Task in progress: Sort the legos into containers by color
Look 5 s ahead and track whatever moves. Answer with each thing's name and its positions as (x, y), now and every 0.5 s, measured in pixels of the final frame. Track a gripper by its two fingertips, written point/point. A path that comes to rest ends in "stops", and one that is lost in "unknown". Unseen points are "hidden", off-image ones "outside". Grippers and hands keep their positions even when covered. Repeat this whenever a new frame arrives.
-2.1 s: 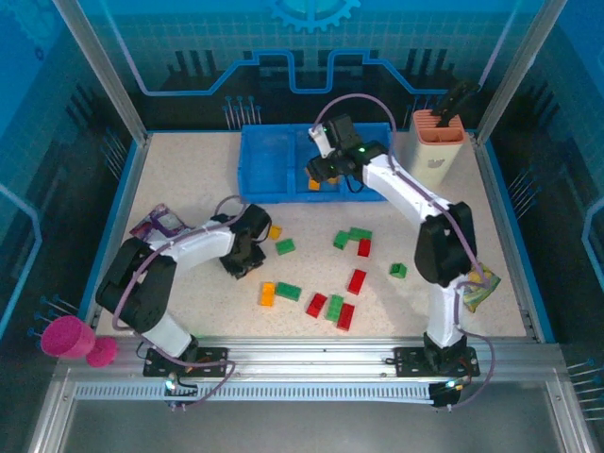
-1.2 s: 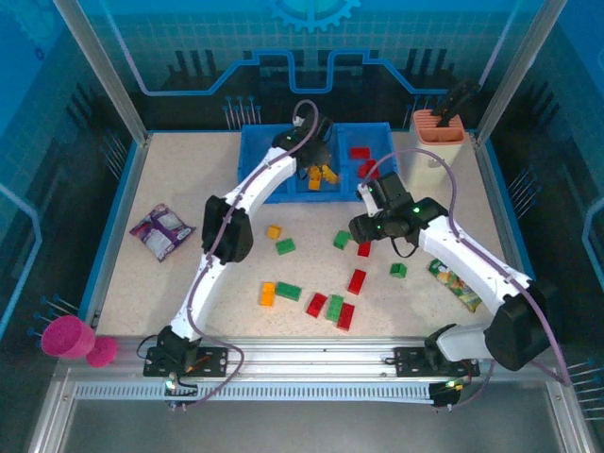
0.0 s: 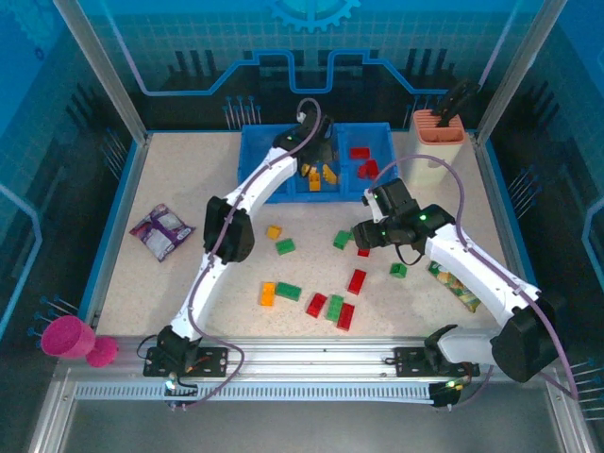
small yellow lego brick: (274, 232) (274, 232) (274, 232) (274, 232) (274, 232) hidden hidden hidden hidden (312, 158) (312, 158)
robot's left gripper: (310, 152)/(325, 150) (279, 157)/(298, 157) (263, 212)/(282, 214) (267, 222)/(285, 225) (265, 229)/(281, 232) (270, 229)/(279, 230) (304, 169)/(314, 169) (317, 156)/(326, 155) (313, 151)/(321, 150) (307, 147)/(322, 145) (277, 151)/(298, 152)
robot's right gripper: (361, 236)/(382, 229) (360, 236)/(382, 229) (357, 235)/(381, 227) (356, 236)/(380, 228) (354, 236)/(377, 228) (354, 237)/(378, 229) (355, 242)/(379, 234) (355, 240)/(380, 233) (350, 234)/(375, 229) stops

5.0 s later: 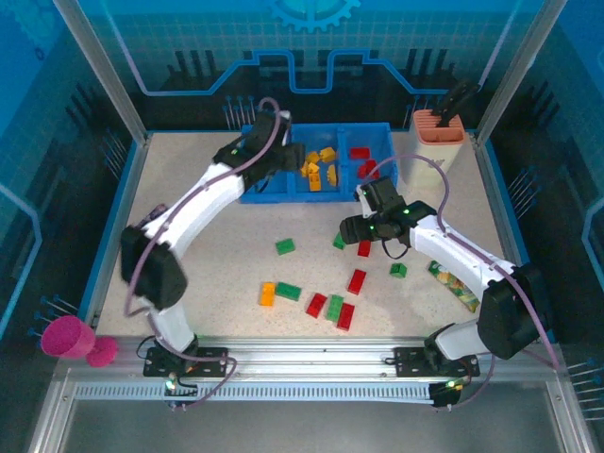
robot's left gripper: (276, 152)/(297, 153) (240, 274)/(261, 276) (251, 304)/(273, 307) (253, 306)/(276, 311) (256, 303)/(276, 309) (257, 303)/(276, 308) (259, 300)/(275, 305) (257, 284)/(268, 287) (276, 223)/(287, 225) (315, 168)/(325, 171) (322, 143)/(331, 144)
robot's right gripper: (347, 232)/(371, 227) (345, 233)/(369, 227) (341, 234)/(366, 226) (339, 239)/(365, 229) (335, 242)/(360, 231) (335, 242)/(361, 231) (335, 245)/(362, 234) (332, 247)/(358, 236) (337, 247)/(363, 236) (370, 242)/(400, 238) (383, 241)/(414, 239)

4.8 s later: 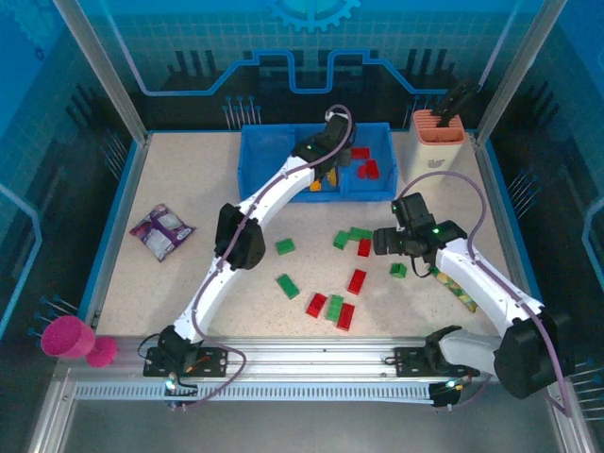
robot's left gripper: (330, 146)/(339, 148) (313, 139)/(323, 139) (313, 146)/(327, 145) (307, 123)/(325, 123) (298, 106)/(319, 107) (267, 94)/(291, 95) (214, 139)/(240, 137) (174, 171)/(202, 167) (176, 178)/(204, 174) stops
robot's right gripper: (382, 241)/(413, 240) (382, 244)/(413, 243) (384, 258)/(415, 260) (386, 264)/(414, 268) (387, 268)/(409, 272) (389, 271)/(402, 274) (360, 222)/(371, 221) (284, 169)/(295, 164) (263, 180)/(271, 172) (253, 190)/(261, 176) (259, 189)/(270, 174)

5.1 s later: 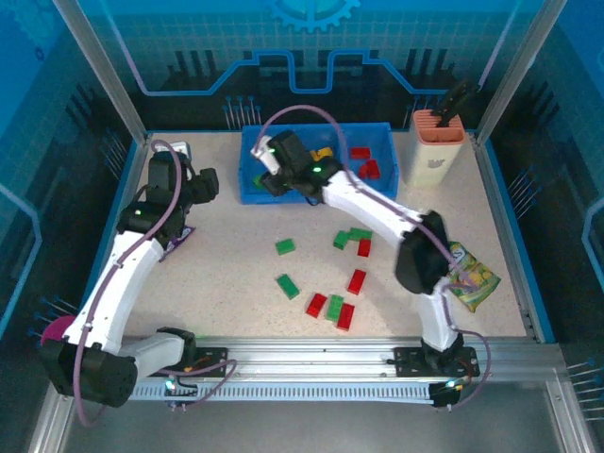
short red lego brick: (364, 247) (364, 247) (364, 247) (367, 248) hidden (367, 172) (366, 179) stops
robot's left gripper: (178, 180)/(207, 176) (184, 187)/(216, 181) (190, 191)/(222, 186) stops
robot's right gripper: (268, 180)/(282, 166) (371, 222)/(393, 223) (361, 237)/(382, 241) (359, 248)/(374, 249) (377, 212)/(387, 211) (361, 165)/(370, 164) (356, 171)/(369, 170) (359, 177)/(375, 176) (357, 245)/(376, 251) (353, 261)/(371, 268) (348, 277)/(365, 281)

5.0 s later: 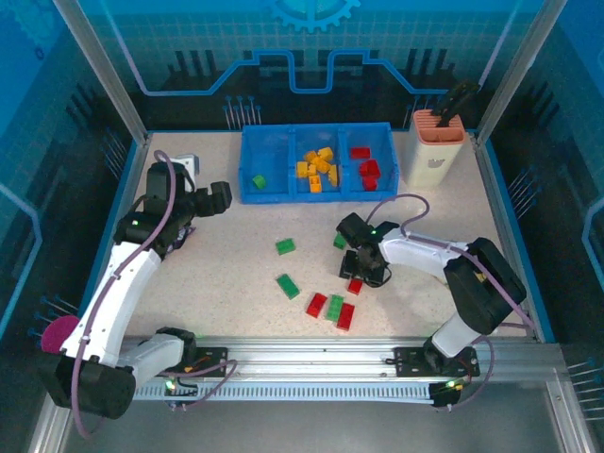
long red lego brick: (357, 281) (362, 284) (362, 238) (362, 193) (360, 177) (355, 180) stops
robot's left gripper: (189, 193)/(223, 190) (189, 194)/(223, 190) (191, 193)/(224, 190) (195, 193)/(228, 190) (198, 194)/(230, 191) (201, 193)/(233, 190) stops
robot's right gripper: (348, 276)/(365, 281) (358, 282)/(367, 283) (372, 195)/(382, 194) (360, 177)/(368, 176) (354, 175)/(366, 175) (366, 163)/(379, 162) (358, 255)/(373, 252) (330, 300)/(348, 298) (305, 310)/(325, 308) (304, 313)/(325, 310) (304, 307)/(324, 303)

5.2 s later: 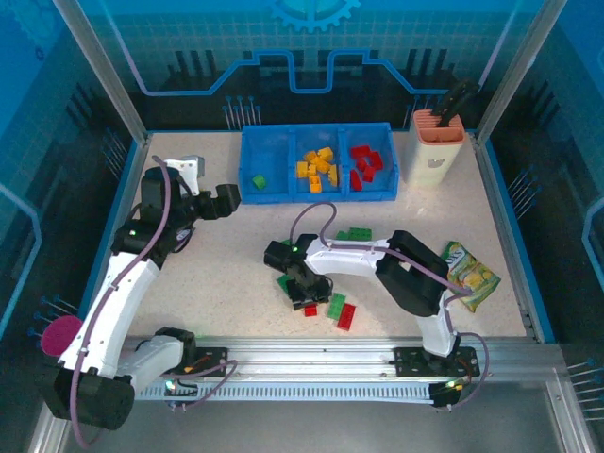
long red lego brick: (310, 305) (327, 257) (344, 209) (361, 160) hidden hidden (361, 163) stops
long red lego brick: (345, 316) (345, 316) (345, 316) (345, 316) (345, 316) (345, 316) (345, 316) (345, 316) hidden hidden (363, 310)
robot's left gripper: (203, 191)/(235, 189) (203, 192)/(235, 190) (197, 191)/(230, 189) (198, 191)/(232, 190) (199, 192)/(232, 190) (197, 189)/(231, 188) (192, 188)/(227, 187) stops
robot's right gripper: (305, 306)/(318, 303) (323, 272)/(333, 269) (360, 162)/(369, 161) (360, 148)/(369, 146) (360, 151)/(374, 148) (346, 192)/(370, 185) (347, 307)/(382, 306) (326, 326)/(359, 323) (334, 327)/(354, 324) (358, 318)/(376, 317) (354, 314)/(374, 310)

